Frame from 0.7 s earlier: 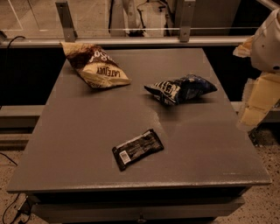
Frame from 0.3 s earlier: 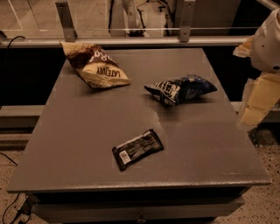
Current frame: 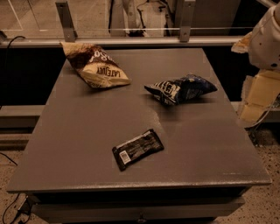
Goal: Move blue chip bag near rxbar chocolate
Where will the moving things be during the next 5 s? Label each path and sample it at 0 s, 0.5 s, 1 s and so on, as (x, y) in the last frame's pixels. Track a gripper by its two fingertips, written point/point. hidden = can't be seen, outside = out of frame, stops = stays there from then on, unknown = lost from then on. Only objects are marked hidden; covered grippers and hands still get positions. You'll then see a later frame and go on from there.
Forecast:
blue chip bag: (181, 89) (181, 89) (181, 89) (181, 90) (180, 91) (177, 81) (166, 71) (146, 72) (121, 89) stops
white robot gripper with yellow fingers: (242, 125)/(232, 49) (230, 105)/(219, 36) (210, 98)/(200, 41) (191, 96)/(184, 58) (182, 91)/(178, 80) (181, 80)/(178, 69) (173, 70)/(169, 57) (156, 71)/(150, 57) (133, 87)/(125, 72) stops

